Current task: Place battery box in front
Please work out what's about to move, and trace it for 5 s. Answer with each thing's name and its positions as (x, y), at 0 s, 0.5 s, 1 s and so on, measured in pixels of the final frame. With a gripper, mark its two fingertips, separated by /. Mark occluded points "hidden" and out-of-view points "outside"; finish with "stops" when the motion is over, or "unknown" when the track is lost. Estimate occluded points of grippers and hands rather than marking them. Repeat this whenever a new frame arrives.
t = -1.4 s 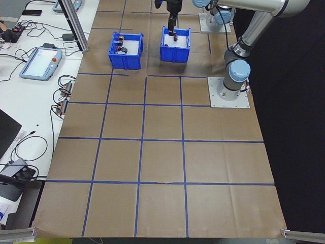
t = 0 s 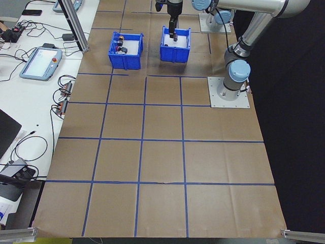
blue bin with colored buttons: (126, 50) (126, 50) (126, 50) (126, 50) (126, 50) (126, 50) (126, 50) (126, 49) (122, 41) (119, 33) (117, 22)
left gripper: outside outside outside outside outside (129, 31)/(143, 32) (131, 40)/(144, 41) (132, 46)/(144, 47) (130, 36)/(139, 37) (129, 26)/(134, 27) (127, 19)/(131, 20)
right gripper: (171, 38)/(173, 35) (178, 37)/(182, 39) (184, 36)/(191, 43) (186, 38)/(196, 44) (186, 41)/(199, 45) (186, 43)/(200, 45) (186, 43)/(199, 44) (185, 43)/(198, 44) (186, 43)/(195, 44) (186, 43)/(192, 44) (183, 46)/(186, 46)

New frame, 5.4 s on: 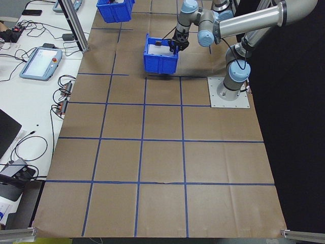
blue bin with colored buttons: (116, 7) (122, 4) (130, 2) (142, 3) (153, 4) (155, 5) (160, 5) (166, 5) (170, 11) (171, 20) (171, 29)
blue bin with dark batteries: (161, 55) (139, 50) (123, 46) (122, 44) (120, 42) (121, 44) (122, 45) (124, 46) stops
left gripper: outside outside outside outside outside outside outside outside outside (181, 13)/(184, 13) (181, 20)/(184, 20)
right gripper: (174, 52)/(177, 53) (153, 49)/(156, 49) (137, 45)/(140, 46) (135, 43)/(138, 44) (133, 42)/(136, 42) (133, 42)/(136, 43) (132, 39)/(139, 41) (130, 36)/(141, 38) (135, 29)/(146, 35) (144, 21)/(153, 31) (152, 26)/(157, 32)

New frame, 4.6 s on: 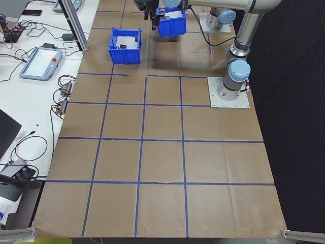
blue bin with colored buttons: (171, 22) (171, 30) (170, 38) (171, 41) stops
left gripper: (181, 13)/(184, 13) (181, 21)/(184, 21) (181, 30)/(184, 30) (181, 33)/(185, 33) (180, 34)/(187, 34) (178, 30)/(188, 30) (177, 22)/(187, 23) outside outside outside outside
right gripper: (146, 20)/(154, 30) (153, 27)/(158, 32) (160, 35)/(162, 34) (164, 39)/(165, 36) (167, 42)/(168, 39) (168, 43)/(169, 40) (166, 41)/(167, 38) stops

